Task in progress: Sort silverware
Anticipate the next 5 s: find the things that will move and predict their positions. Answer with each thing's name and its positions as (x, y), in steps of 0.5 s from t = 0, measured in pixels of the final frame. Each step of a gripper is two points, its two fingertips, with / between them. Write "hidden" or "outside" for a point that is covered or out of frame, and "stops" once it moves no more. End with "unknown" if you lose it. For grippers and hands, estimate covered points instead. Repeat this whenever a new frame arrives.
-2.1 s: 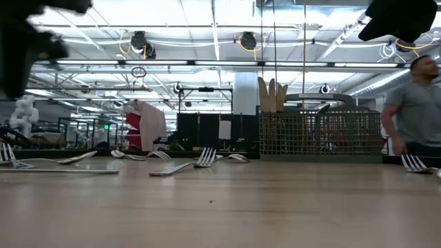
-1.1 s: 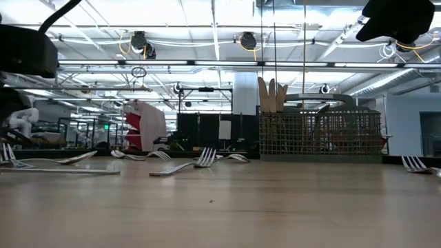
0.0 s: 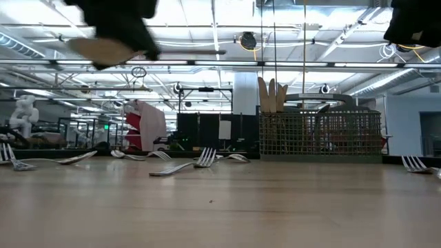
metal spoon: (138, 51) (238, 14) (296, 7) (314, 38) (304, 64) (304, 64) (305, 62) (305, 59) (306, 72) (306, 84) (310, 100)
robot's left gripper: (157, 56)/(157, 54) (252, 12)/(252, 10) (304, 14)/(303, 13) (319, 40)/(318, 39) (307, 63)/(306, 62) (307, 63)/(306, 62) (309, 57)/(308, 56) (310, 56)/(309, 55) (311, 64)/(310, 63) (312, 77)/(309, 75) (307, 81)/(303, 78)
robot's right gripper: (395, 11)/(389, 38) outside/(412, 25) outside/(420, 18) outside/(397, 4) outside/(399, 11) outside/(399, 5) outside/(397, 5) outside/(395, 5) outside/(393, 5) outside outside

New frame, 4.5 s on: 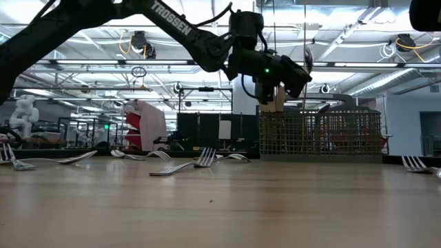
metal spoon: (306, 84) (310, 100) (315, 115) stops
robot's left gripper: (312, 77)/(309, 75) (307, 81)/(303, 78) (305, 64)/(301, 62) (291, 23)/(287, 19) outside (318, 38)/(320, 40) (319, 88)/(321, 93) (325, 79)/(328, 85) (310, 47)/(313, 47) (263, 0)/outside (260, 15)/(261, 9)
robot's right gripper: outside outside outside outside outside outside outside outside (377, 27)/(383, 39) (385, 74)/(385, 74) (372, 85)/(372, 85)

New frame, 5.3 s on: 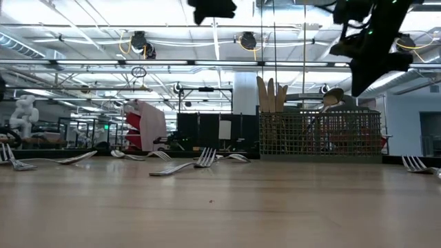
metal spoon: (316, 118) (311, 118) (307, 118) (307, 118) (307, 118) (307, 118) (306, 118) (302, 117) (301, 114) (291, 92) (302, 109)
robot's left gripper: (235, 15)/(236, 8) (206, 3)/outside (204, 2)/outside (204, 2)/outside (204, 4)/outside (203, 8)/(205, 2) stops
robot's right gripper: (356, 96)/(356, 96) (328, 103)/(328, 103) (315, 93)/(315, 93) (318, 69)/(320, 71) (331, 68)/(337, 71) (331, 96)/(336, 95) (321, 94)/(327, 91) (308, 94)/(315, 91) (303, 89)/(307, 88) (301, 64)/(301, 64) (310, 82)/(310, 82)

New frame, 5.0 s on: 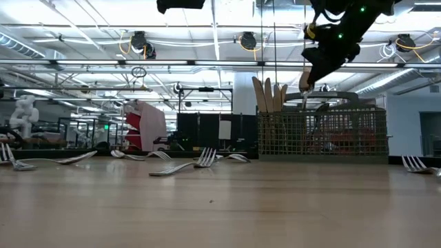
metal spoon: (302, 109) (308, 117) (311, 120) stops
metal spoon: (48, 160) (48, 160) (48, 160) (48, 160) (48, 160) (48, 160) (48, 160) (48, 160) (123, 141) (207, 54) (270, 15)
robot's left gripper: (204, 8)/(205, 2) (204, 7)/(205, 2) (184, 35)/(185, 30) (99, 100)/(101, 98) (51, 144)/(53, 144) (42, 156)/(41, 157) (40, 167)/(37, 169) (42, 168)/(41, 168) (128, 148)/(128, 147) (218, 50)/(219, 49) (277, 2)/(278, 1)
robot's right gripper: (310, 82)/(310, 82) (313, 76)/(320, 75) (304, 5)/(306, 17) outside/(296, 9) outside/(305, 3) outside/(305, 3) outside/(305, 3) outside/(305, 3) outside/(305, 3) outside (365, 1)/(361, 32)

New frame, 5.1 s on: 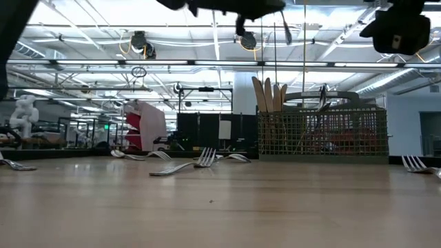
metal spoon: (282, 11) (303, 61) (301, 74) (302, 95) (309, 118) (312, 120) stops
robot's left gripper: (284, 7)/(285, 6) (306, 51)/(307, 51) (304, 68)/(306, 67) (301, 75)/(304, 73) (299, 76)/(302, 75) (299, 5)/(300, 2) (239, 35)/(236, 31) (216, 102)/(214, 101) (224, 131)/(220, 134) (225, 153)/(222, 154) (219, 155)/(215, 157)
robot's right gripper: (368, 4)/(365, 35) (396, 5)/(395, 38) (395, 1)/(396, 35) outside/(386, 15) outside/(383, 18) outside/(375, 19) (347, 1)/(349, 33) (345, 20)/(342, 44) (327, 30)/(330, 51) (318, 35)/(323, 55) (316, 37)/(322, 57)

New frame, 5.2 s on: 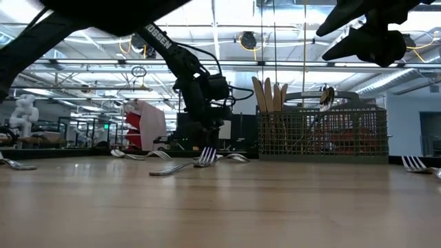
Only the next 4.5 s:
metal spoon: (223, 158) (223, 158) (225, 156) (225, 152) (224, 154) (225, 155) (226, 157) (226, 155) (223, 148) (218, 138)
robot's left gripper: (214, 156)/(210, 158) (205, 166)/(200, 168) (204, 163)/(204, 164) (209, 155)/(208, 155) (208, 159)/(207, 159) (209, 160)/(208, 160) (210, 162)/(208, 163) (209, 164)/(208, 164) (210, 145)/(210, 145) (207, 119)/(207, 119)
robot's right gripper: (319, 37)/(324, 58) (322, 35)/(327, 57) (323, 36)/(327, 57) (322, 36)/(327, 57) (322, 36)/(327, 57) (324, 34)/(329, 56) (324, 33)/(329, 56) (322, 25)/(326, 49) stops

